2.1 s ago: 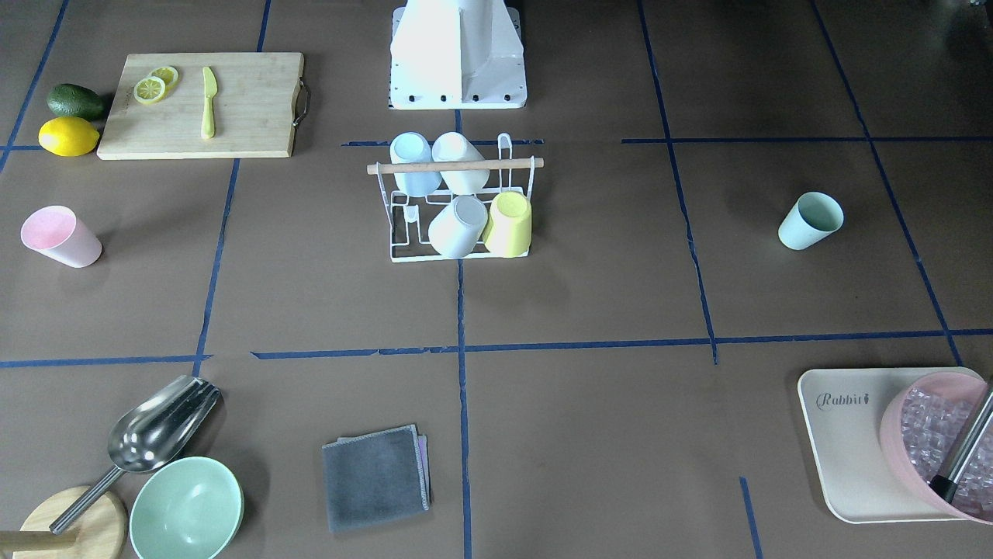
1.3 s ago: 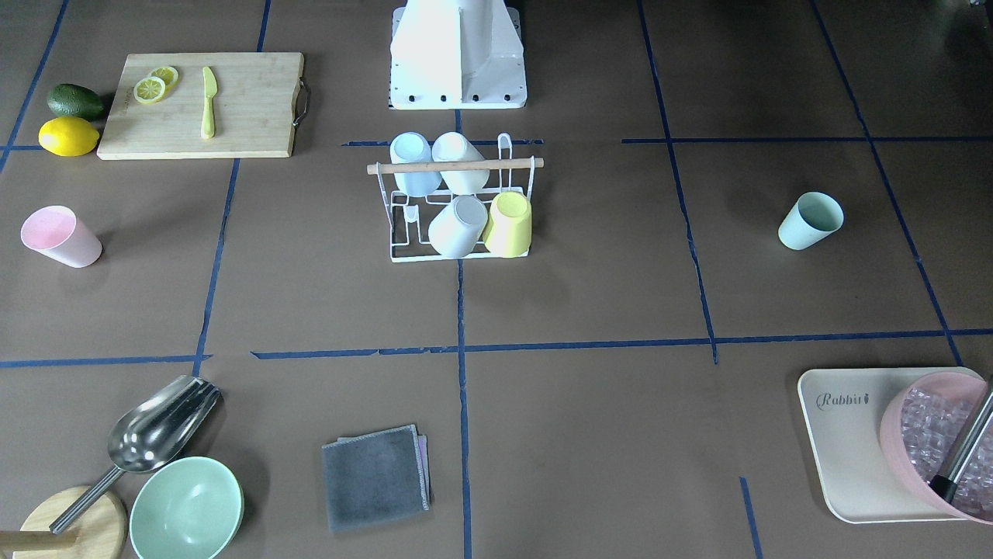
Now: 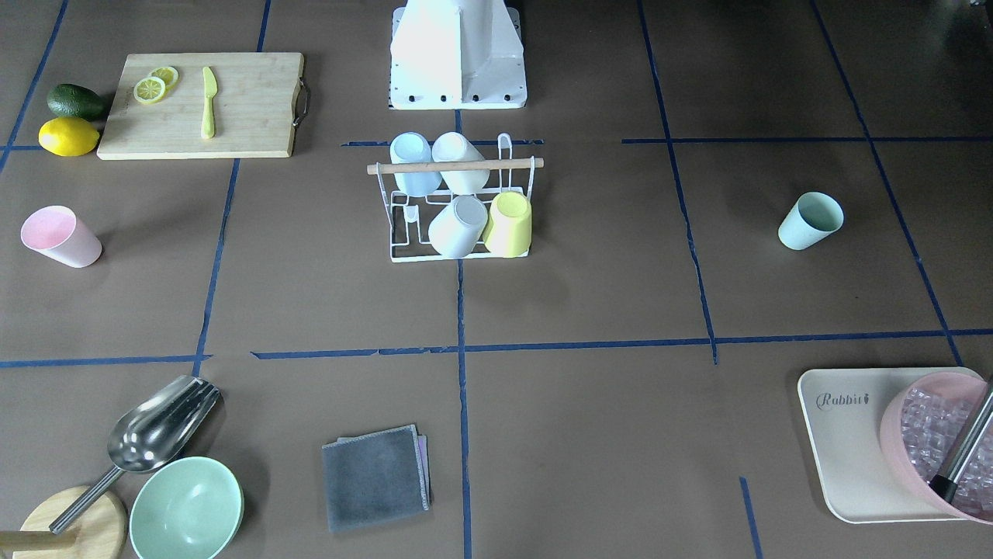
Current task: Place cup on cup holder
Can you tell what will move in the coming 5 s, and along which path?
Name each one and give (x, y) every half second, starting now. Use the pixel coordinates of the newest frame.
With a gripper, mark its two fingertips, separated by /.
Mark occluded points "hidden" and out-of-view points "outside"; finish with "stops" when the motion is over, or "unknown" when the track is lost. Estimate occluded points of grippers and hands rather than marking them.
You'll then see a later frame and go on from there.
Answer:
robot's left gripper: outside outside (950, 269)/(885, 254) (871, 279)/(813, 258) (833, 269)/(779, 252) (838, 246)/(784, 234) (841, 244)/(789, 231) (833, 243)/(783, 231) (836, 227)/(785, 219) (834, 217)/(784, 209) (812, 213)/(776, 208)
robot's right gripper: outside (8, 265)/outside (75, 272)/(6, 304) (82, 271)/(18, 305) (90, 252)/(29, 286) (107, 236)/(52, 270) (101, 232)/(47, 266) (103, 223)/(51, 257) (97, 219)/(47, 254) (96, 213)/(48, 248) (92, 207)/(48, 244)

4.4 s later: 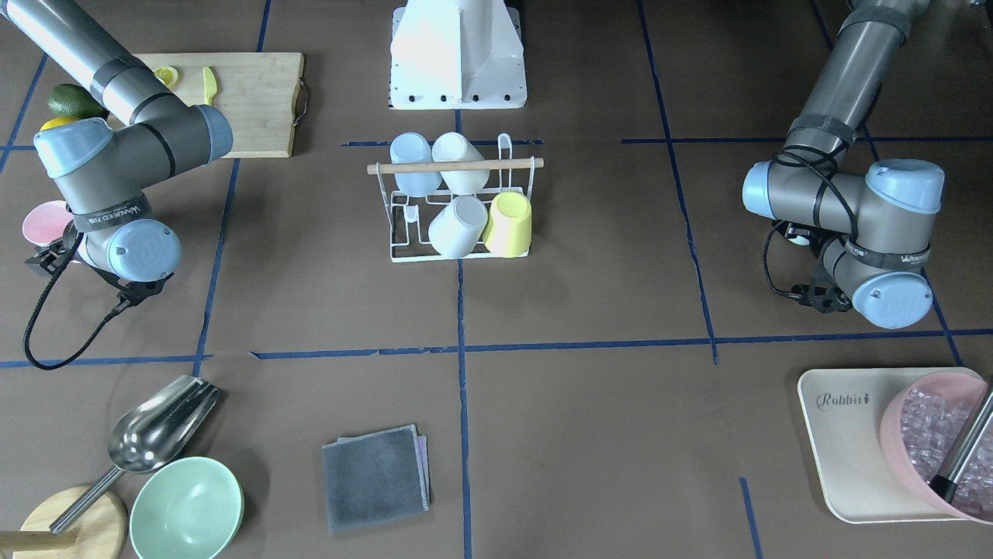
pink cup: (60, 233) (62, 229) (64, 226) (79, 227) (108, 233) (165, 229) (230, 222) (295, 215) (344, 191) (377, 177) (401, 180)
mint green cup: (810, 220) (801, 214) (793, 208) (773, 220) (741, 253) (686, 242) (624, 217) (562, 193) (534, 134) (526, 103) (519, 109)
robot's left gripper: (835, 218)/(784, 210) (817, 214)/(779, 208) (805, 210)/(771, 203) (784, 214)/(747, 199) (762, 262)/(726, 235) (693, 298)/(662, 263) (623, 297)/(593, 262) (574, 255)/(546, 220) (525, 151)/(501, 120) (522, 122)/(499, 92) (515, 131)/(494, 104)
robot's right gripper: (95, 215)/(46, 251) (94, 208)/(49, 244) (90, 206)/(48, 243) (83, 213)/(50, 240) (119, 216)/(87, 245) (213, 253)/(184, 285) (291, 265)/(260, 300) (333, 223)/(307, 265) (369, 170)/(350, 215) (424, 160)/(404, 201) (434, 169)/(413, 207)

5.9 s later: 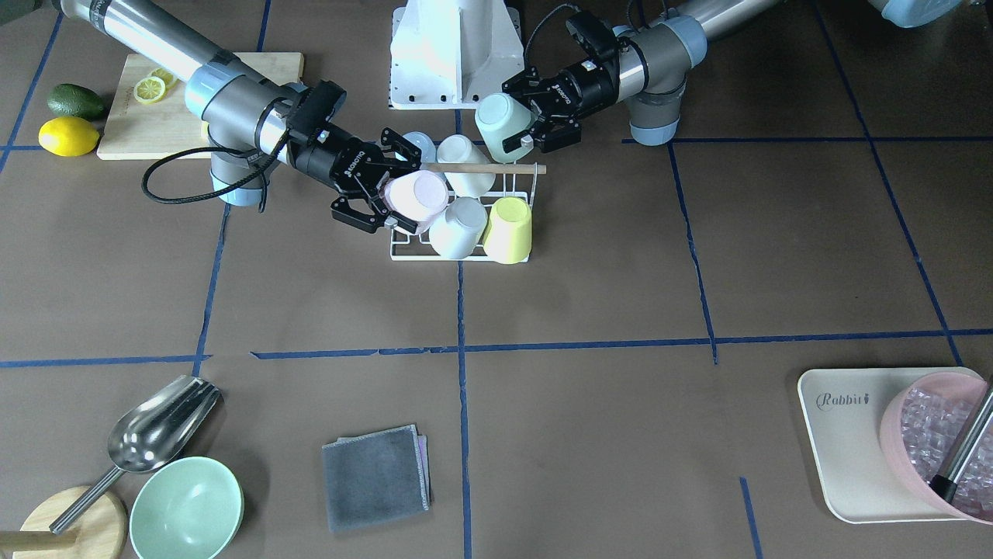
pink cup: (414, 197) (419, 195) (417, 207) (410, 229) stops
mint green cup: (506, 127) (508, 130) (509, 141) (510, 160) stops
robot's left gripper: (500, 149)/(482, 122) (502, 150)/(484, 123) (511, 155)/(488, 121) (517, 153)/(490, 113) (533, 150)/(499, 110) (540, 169)/(499, 131) (585, 232)/(535, 196) (656, 302)/(602, 261) (730, 305)/(665, 268) (798, 254)/(727, 224) (883, 247)/(813, 226)
robot's right gripper: (442, 191)/(419, 227) (447, 186)/(426, 223) (445, 181)/(419, 226) (444, 176)/(414, 227) (444, 165)/(410, 220) (398, 185)/(352, 235) (184, 251)/(125, 286) outside outside outside outside

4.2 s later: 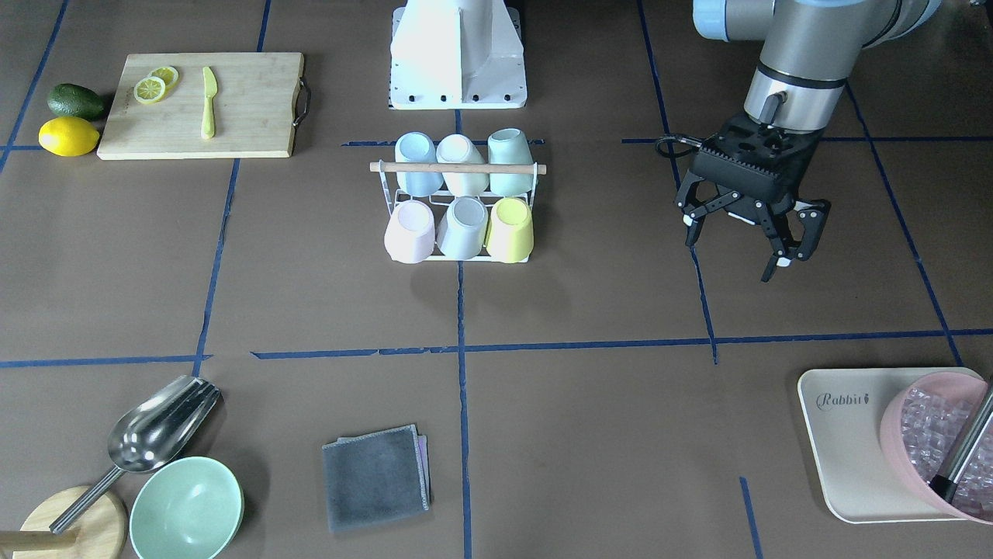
robot's left gripper: (763, 280)/(695, 248) (835, 246)/(764, 219) (914, 245)/(845, 229) (982, 223)/(918, 221) outside/(985, 197) outside outside outside outside stops

